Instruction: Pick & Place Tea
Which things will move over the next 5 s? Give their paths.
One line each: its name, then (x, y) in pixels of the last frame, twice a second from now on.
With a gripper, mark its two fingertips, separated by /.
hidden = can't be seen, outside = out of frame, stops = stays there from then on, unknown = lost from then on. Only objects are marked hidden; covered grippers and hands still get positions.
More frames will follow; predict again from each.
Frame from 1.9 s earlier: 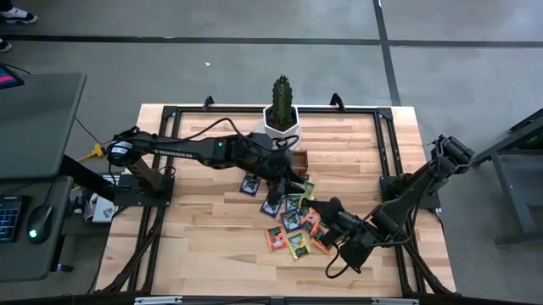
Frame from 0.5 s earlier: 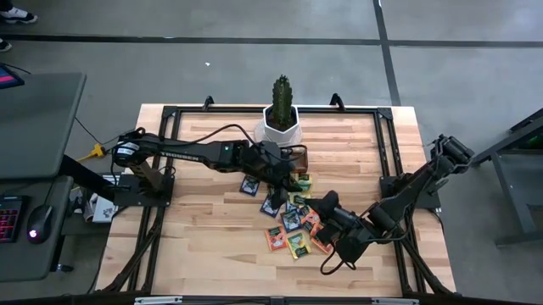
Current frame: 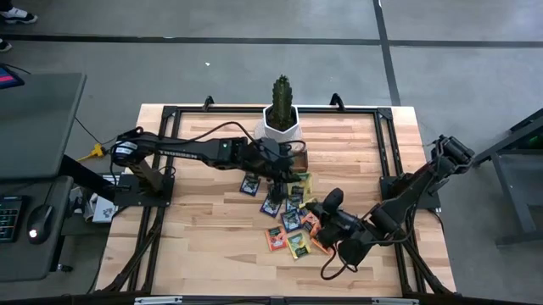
yellow-green tea bag: (298, 185) (297, 168) (287, 161) (275, 161) (270, 152) (270, 149) (272, 147) (274, 147) (273, 149) (274, 151) (279, 164)
robot's left gripper: (301, 180)/(301, 180) (298, 165)/(298, 165) (283, 160)/(283, 160) (262, 156)/(262, 156) (259, 146)/(259, 146) (260, 142)/(260, 142) (263, 141)/(263, 141) (265, 143)/(265, 143) (267, 144)/(267, 144) (266, 140)/(268, 145) (266, 142)/(270, 152)
robot's right gripper: (306, 204)/(306, 203) (302, 223)/(303, 215) (305, 228)/(305, 218) (309, 200)/(308, 188) (303, 163)/(302, 152) (285, 158)/(284, 149) (283, 153)/(282, 144) (281, 153)/(280, 145) (280, 152)/(280, 152) (279, 153)/(279, 153) (288, 165)/(288, 165)

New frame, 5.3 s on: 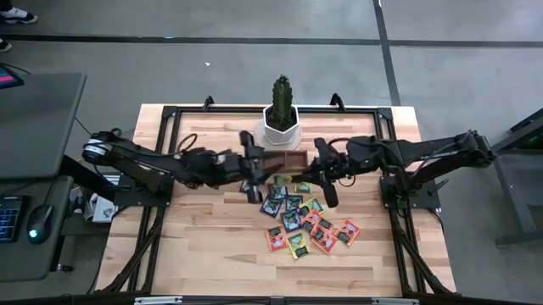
yellow-green tea bag: (285, 179) (293, 180) (283, 185) (277, 184) (277, 183) (278, 182) (279, 181) (281, 179) (279, 175) (271, 166) (258, 151)
robot's left gripper: (284, 156)/(285, 166) (287, 168)/(286, 177) (281, 170)/(279, 184) (285, 175)/(282, 194) (288, 174)/(286, 192) (286, 181)/(285, 187) (285, 183)/(285, 183) (284, 180)/(284, 180) (280, 169)/(280, 169) (272, 162)/(272, 162) (256, 147)/(256, 147)
robot's right gripper: (295, 179)/(295, 179) (300, 181)/(300, 181) (289, 184)/(289, 184) (284, 182)/(284, 182) (286, 182)/(286, 182) (286, 183)/(286, 183) (286, 183)/(286, 183) (287, 184)/(287, 181) (319, 179)/(317, 167) (353, 177)/(351, 165) (342, 182)/(340, 170)

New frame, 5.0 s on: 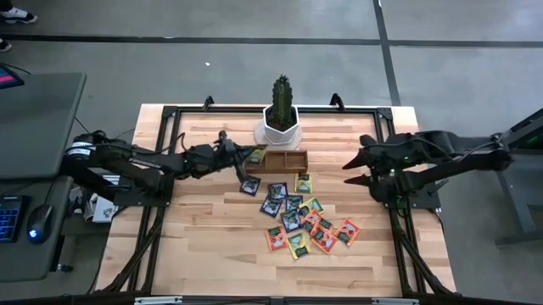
robot's left gripper: (256, 147)/(256, 147) (252, 141)/(252, 141) (256, 145)/(256, 145) (257, 149)/(257, 149) (257, 149)/(258, 150) (254, 141)/(256, 147) (253, 144)/(255, 150) (254, 133)/(255, 140) (255, 132)/(255, 140) (261, 162)/(259, 171) (262, 188)/(260, 198)
robot's right gripper: (342, 182)/(340, 170) (319, 177)/(319, 165) (315, 174)/(317, 163) (315, 173)/(317, 162) (315, 173)/(317, 162) (315, 173)/(317, 162) (315, 171)/(317, 160) (318, 173)/(321, 162) (325, 184)/(328, 174) (328, 195)/(330, 184) (322, 225)/(322, 215)

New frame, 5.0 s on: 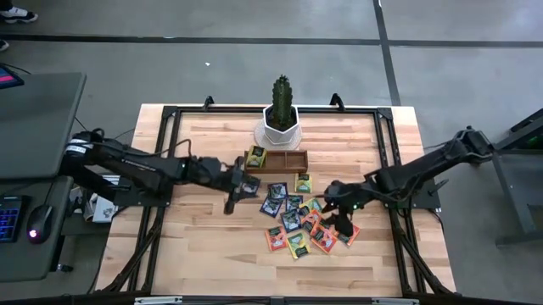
robot's left gripper: (262, 188)/(260, 198) (273, 209)/(273, 219) (292, 228)/(291, 238) (296, 242)/(296, 247) stops
robot's right gripper: (322, 225)/(322, 215) (326, 235)/(324, 225) (329, 253)/(326, 242) (329, 265)/(326, 254) (328, 265)/(325, 254) (327, 265)/(324, 254) (326, 266)/(322, 254) (326, 266)/(322, 254) (322, 266)/(318, 254) (314, 259)/(311, 248) (313, 261)/(310, 250)

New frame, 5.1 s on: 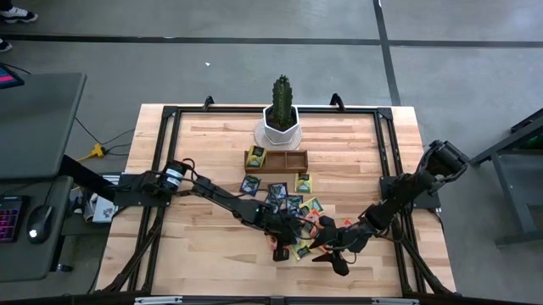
yellow-green tea bag: (301, 248) (302, 249) (303, 250) (304, 250) (304, 251) (304, 250) (304, 249) (304, 248) (307, 249) (308, 249) (307, 237)
robot's left gripper: (296, 243)/(296, 243) (292, 245)/(292, 245) (293, 245)/(293, 245) (293, 245)/(293, 245) (294, 246)/(294, 246) (294, 246)/(294, 246) (294, 247)/(294, 247) (294, 247)/(294, 247) (295, 243)/(295, 243) (290, 226)/(290, 226) (277, 225)/(277, 225)
robot's right gripper: (313, 261)/(310, 250) (315, 257)/(313, 246) (319, 255)/(314, 245) (316, 260)/(309, 250) (314, 254)/(308, 244) (312, 246)/(308, 236) (313, 247)/(310, 240) (314, 249)/(314, 249) (315, 254)/(315, 254) (314, 257)/(314, 257) (308, 235)/(308, 235)

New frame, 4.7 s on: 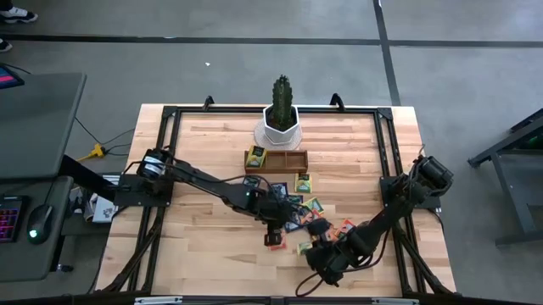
yellow-green tea bag: (308, 249) (307, 228) (305, 209) (299, 192) (294, 183) (291, 176) (289, 176) (286, 177) (283, 178) stops
robot's left gripper: (285, 224)/(285, 224) (273, 222)/(273, 222) (277, 197)/(277, 197) (277, 169)/(277, 169) (285, 172)/(285, 173) (288, 152)/(284, 158) (281, 148)/(277, 153) (283, 153)/(278, 157) (282, 160)/(278, 164) (282, 166)/(276, 170) (281, 170)/(276, 174)
robot's right gripper: (310, 248)/(310, 248) (307, 223)/(307, 223) (309, 209)/(309, 209) (302, 196)/(302, 196) (297, 183)/(297, 183) (298, 184)/(298, 184) (297, 184)/(297, 184) (293, 186)/(293, 186) (290, 187)/(290, 187) stops

